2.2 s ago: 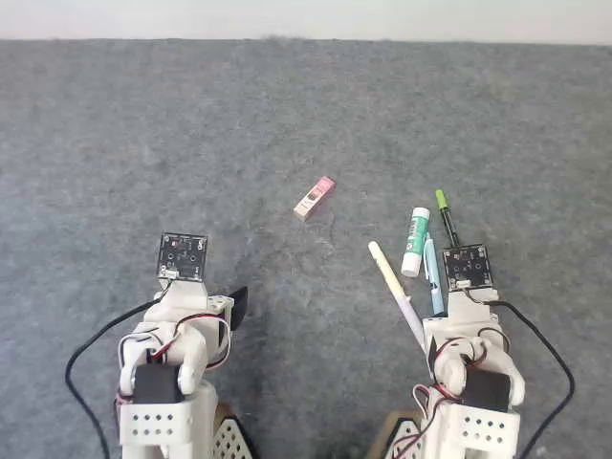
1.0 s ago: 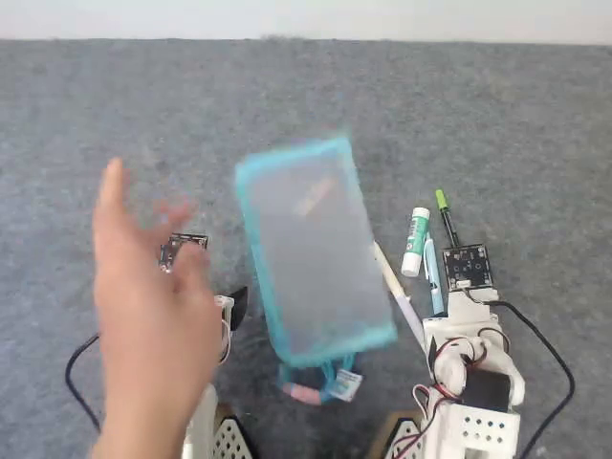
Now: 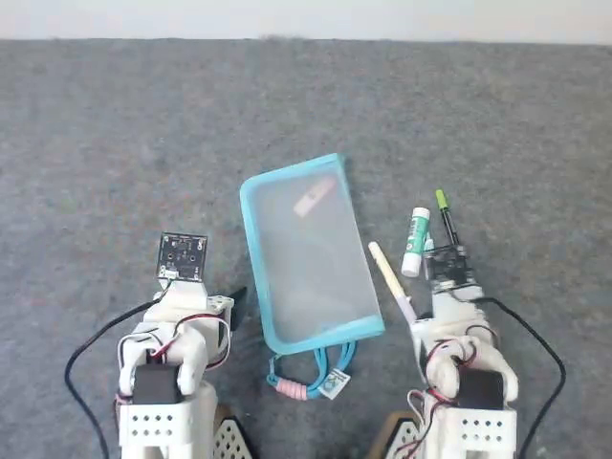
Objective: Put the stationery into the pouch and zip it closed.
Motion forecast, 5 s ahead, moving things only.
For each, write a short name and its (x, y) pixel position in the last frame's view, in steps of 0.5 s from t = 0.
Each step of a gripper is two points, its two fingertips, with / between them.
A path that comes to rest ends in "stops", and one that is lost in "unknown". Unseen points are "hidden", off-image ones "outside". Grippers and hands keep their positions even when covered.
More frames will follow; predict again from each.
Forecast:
blue mesh zipper pouch: (310, 254) (310, 254) (298, 251) (287, 247) (275, 243) (275, 243) (260, 237) (247, 228) stops
right gripper: (442, 304)/(434, 306) (419, 306)/(409, 310) (404, 287)/(395, 291) (390, 268)/(381, 272) (375, 249)/(366, 253) (368, 291)/(361, 296) (354, 257)/(347, 263) (359, 217)/(350, 220) (348, 219)/(339, 222) (317, 249)/(309, 254) (304, 258)/(296, 264)

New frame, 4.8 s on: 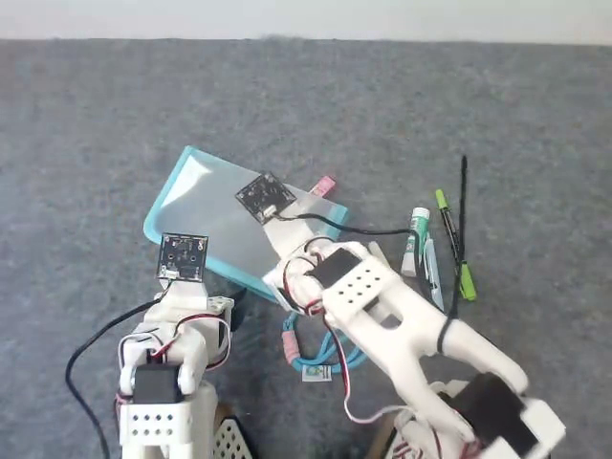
blue mesh zipper pouch: (245, 226) (249, 226) (246, 226) (226, 219) (210, 211) (210, 211) (210, 211) (210, 211) (268, 193) (283, 142) (284, 182)
left gripper: (194, 285)/(246, 287) (194, 285)/(246, 287) (194, 285)/(246, 287) (194, 285)/(246, 287) (194, 285)/(246, 287) (194, 285)/(246, 287) (194, 285)/(246, 287) (194, 285)/(246, 287) (194, 285)/(246, 287) (194, 285)/(246, 287) (180, 268)/(238, 269)
right gripper: (298, 267)/(291, 273) (313, 245)/(305, 251) (344, 256)/(337, 261) (320, 240)/(312, 244) (310, 227)/(299, 233) (297, 253)/(281, 264) (285, 280)/(264, 295) (308, 253)/(300, 258) (377, 182)/(369, 185) (337, 100)/(329, 106) (345, 167)/(338, 173)

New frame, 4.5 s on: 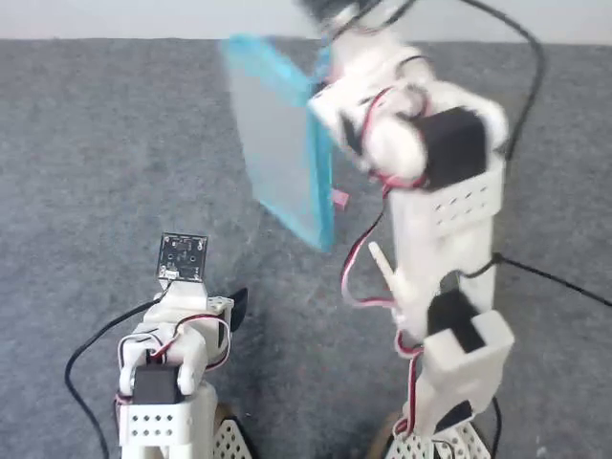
blue mesh zipper pouch: (283, 142) (284, 182) (286, 222) (292, 234) (293, 234) (284, 235) (242, 192) (219, 187) (236, 191) (246, 193) (251, 194)
left gripper: (194, 285)/(246, 287) (180, 268)/(238, 269) (165, 250)/(229, 252) (153, 182)/(227, 186) (183, 171)/(245, 181) (215, 187)/(244, 197) (182, 194)/(192, 197) (163, 213)/(171, 214) (185, 235)/(193, 235) (192, 240)/(200, 240) (193, 240)/(201, 240)
right gripper: (337, 100)/(329, 106) (345, 167)/(338, 173) (354, 233)/(346, 240) (360, 254)/(352, 261) (360, 254)/(352, 261) (351, 259)/(340, 266) (368, 249)/(351, 266) (394, 248)/(375, 264) (417, 252)/(396, 265) (443, 244)/(421, 253) (464, 235)/(444, 241)

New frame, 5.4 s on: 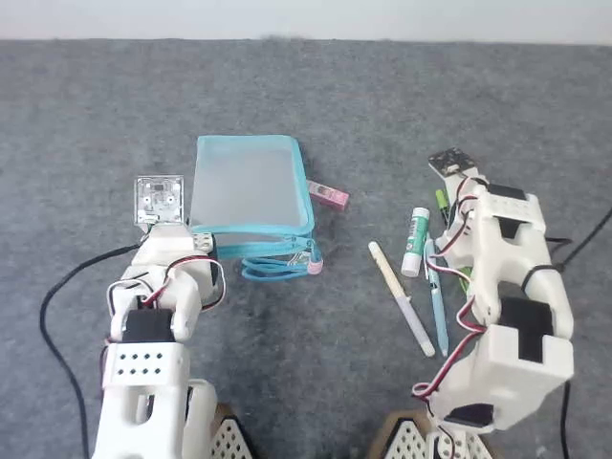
blue mesh zipper pouch: (251, 194) (251, 194) (251, 194) (251, 194) (251, 194) (251, 194) (251, 192) (250, 181) (252, 180) (264, 195) (262, 194)
green and black marker: (455, 245) (457, 233) (405, 231) (347, 261) (310, 269) (308, 275) (297, 262) (274, 209) (265, 184) (272, 171) (272, 171)
cream and lilac pen: (402, 298) (402, 298) (388, 305) hidden hidden hidden (388, 305) stops
green and white glue stick: (416, 242) (414, 241) (395, 238) hidden (395, 238) stops
left gripper: (194, 242)/(202, 242) (194, 243)/(202, 243) (193, 243)/(201, 243) (193, 243)/(201, 243) (193, 243)/(201, 243) (193, 243)/(201, 243) (196, 243)/(204, 243) (209, 243)/(216, 243) (209, 241)/(217, 241) (203, 240)/(211, 240) (200, 239)/(208, 239)
right gripper: (459, 238)/(449, 241) (461, 228)/(452, 230) (406, 226)/(400, 232) (347, 255)/(340, 262) (311, 264)/(305, 271) (308, 270)/(302, 276) (297, 256)/(291, 263) (277, 206)/(267, 214) (284, 185)/(264, 202) (348, 173)/(327, 189) (398, 230)/(375, 242)

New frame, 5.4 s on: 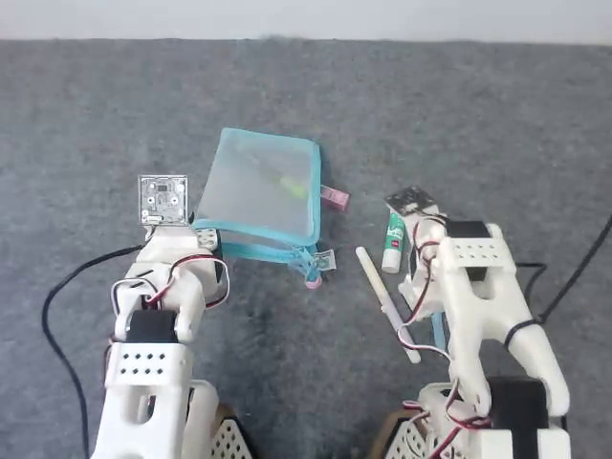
blue mesh zipper pouch: (260, 194) (260, 194) (260, 194) (259, 194) (259, 194) (258, 192) (260, 184) (258, 179) (275, 189) (263, 193) (257, 191)
green and black marker: (272, 171) (272, 171) (272, 171) (271, 170) (271, 170) (270, 169) (260, 156) (256, 151) (277, 162) (272, 166) (269, 165)
light blue pen: (433, 294) (428, 296) (428, 293) (379, 281) (343, 294) (317, 269) (291, 231) (275, 209) (278, 211) (265, 214) (260, 207)
left gripper: (198, 239)/(206, 239) (198, 239)/(206, 239) (198, 239)/(206, 239) (197, 239)/(205, 239) (197, 239)/(205, 239) (199, 238)/(207, 238) (211, 242)/(219, 242) (215, 243)/(223, 243) (216, 243)/(224, 243) (201, 242)/(208, 242) (194, 233)/(202, 233)
right gripper: (438, 276)/(413, 285) (430, 283)/(418, 287) (428, 278)/(419, 282) (378, 273)/(371, 279) (339, 285)/(333, 291) (314, 260)/(307, 266) (288, 221)/(282, 228) (288, 201)/(272, 214) (349, 225)/(328, 240) (385, 272)/(363, 285) (396, 292)/(377, 303)

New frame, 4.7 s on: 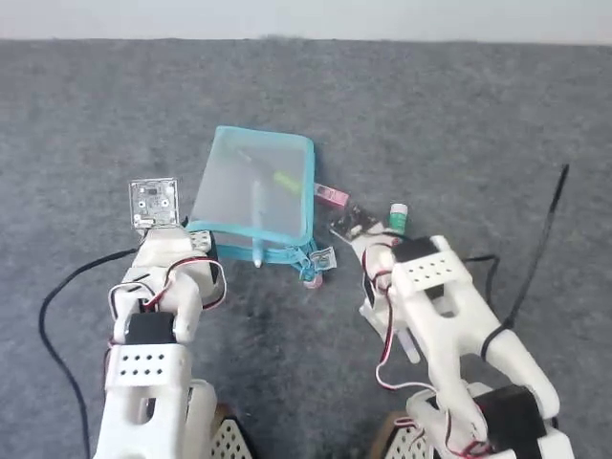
blue mesh zipper pouch: (254, 194) (258, 189) (262, 185) (265, 183) (267, 182) (268, 180) (268, 180) (265, 176) (254, 164) (266, 171) (268, 171)
green and black marker: (267, 166) (270, 164) (274, 161) (276, 158) (277, 155) (277, 153) (277, 153) (271, 147) (250, 132) (263, 142) (265, 142)
light blue pen: (257, 214) (261, 202) (265, 190) (271, 181) (277, 172) (277, 168) (277, 167) (272, 162) (251, 147) (262, 154) (265, 155)
cream and lilac pen: (388, 305) (390, 300) (392, 295) (396, 281) (401, 264) (346, 275) (321, 268) (288, 221) (260, 175) (250, 169) (249, 170)
left gripper: (193, 242)/(201, 242) (195, 227)/(203, 227) (197, 212)/(204, 212) (201, 214)/(208, 214) (206, 220)/(213, 220) (206, 222)/(213, 222) (206, 222)/(213, 222) (210, 222)/(218, 222) (218, 225)/(226, 225) stops
right gripper: (396, 292)/(373, 304) (397, 293)/(380, 301) (398, 293)/(388, 299) (403, 284)/(395, 289) (410, 272)/(401, 277) (354, 276)/(347, 283) (327, 267)/(321, 274) (298, 223)/(289, 232) (292, 181)/(273, 195) (335, 180)/(313, 192) (403, 227)/(380, 236)

